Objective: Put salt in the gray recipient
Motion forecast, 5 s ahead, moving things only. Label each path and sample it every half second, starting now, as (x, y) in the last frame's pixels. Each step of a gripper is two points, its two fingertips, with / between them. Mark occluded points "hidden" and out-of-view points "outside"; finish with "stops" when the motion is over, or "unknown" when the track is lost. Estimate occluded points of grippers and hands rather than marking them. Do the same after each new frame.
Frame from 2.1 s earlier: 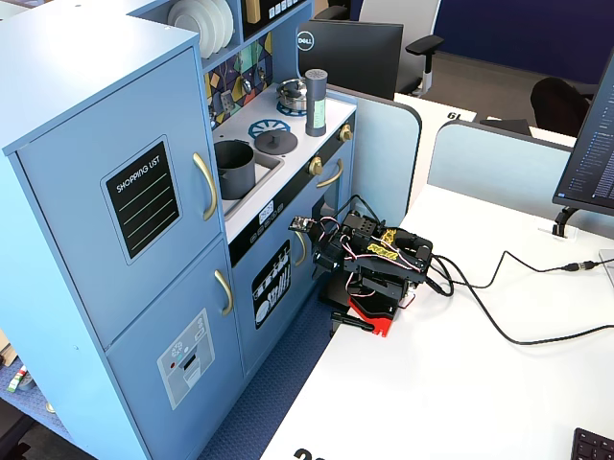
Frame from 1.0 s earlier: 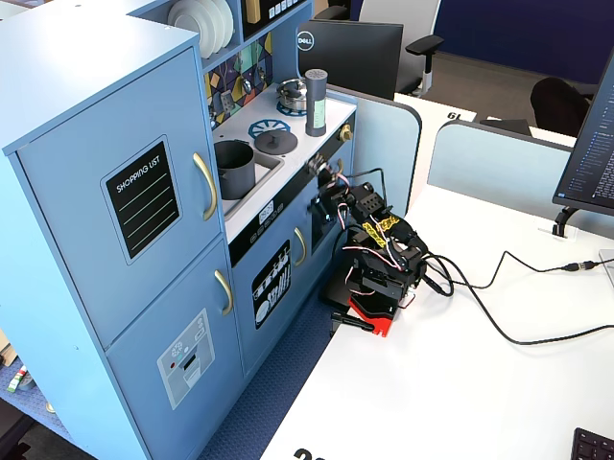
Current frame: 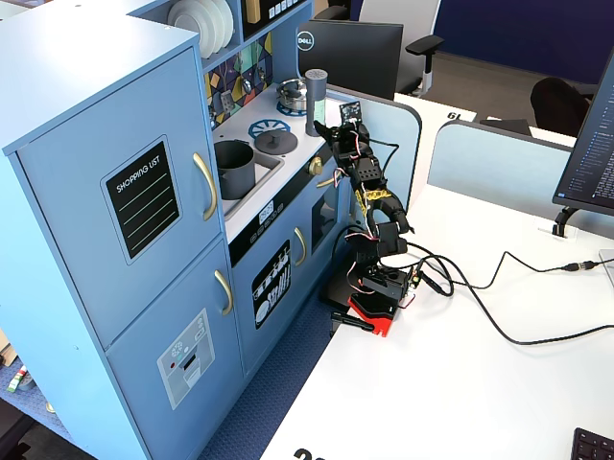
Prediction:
gray cylindrical salt shaker: (316, 103) (316, 103) (316, 103) (314, 102) (312, 102) (310, 102) (290, 89) (254, 100) (229, 121) (225, 131) (221, 134)
black robot gripper: (314, 122)/(339, 126) (306, 116)/(331, 117) (298, 111)/(323, 107) (292, 105)/(318, 100) (289, 99)/(315, 97) (286, 93)/(311, 94) (270, 80)/(292, 82) (236, 85)/(251, 99) (213, 99)/(220, 126) (213, 109)/(213, 135) (212, 114)/(209, 139)

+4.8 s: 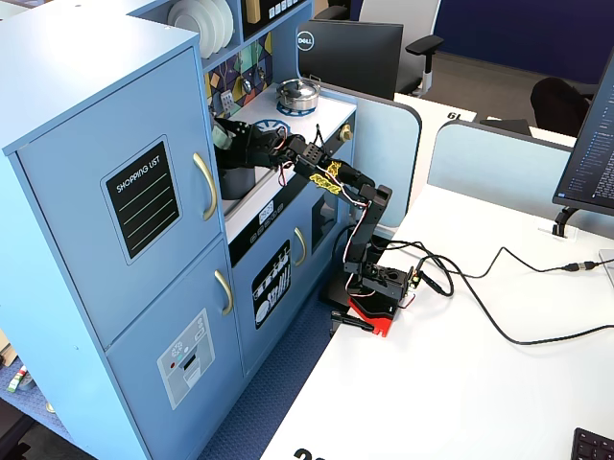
gray cylindrical salt shaker: (222, 137) (220, 129) (219, 130) (224, 128) (228, 136) (224, 123) (272, 91) (319, 84) (320, 90) (316, 96) (316, 101)
black robot gripper: (213, 118)/(209, 142) (210, 108)/(208, 134) (209, 111)/(207, 136) (214, 107)/(211, 134) (221, 117)/(215, 141) (215, 100)/(212, 129) (261, 71)/(269, 93) (303, 74)/(322, 80) (302, 84)/(323, 84) (299, 90)/(320, 89) (299, 96)/(320, 95)

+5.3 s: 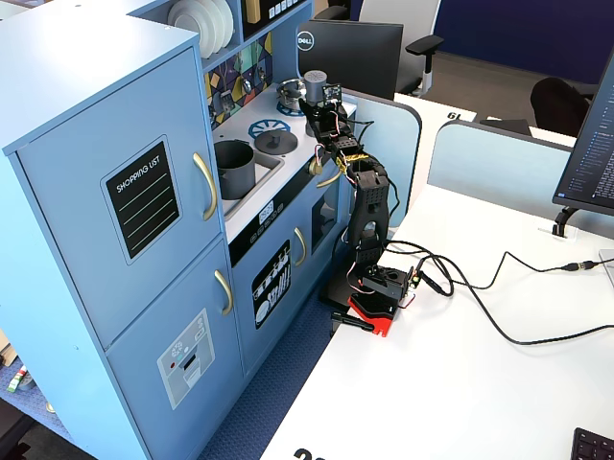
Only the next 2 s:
black robot gripper: (298, 99)/(319, 98) (306, 124)/(328, 119) (313, 157)/(330, 151) (310, 228)/(314, 226) (310, 269)/(313, 268)

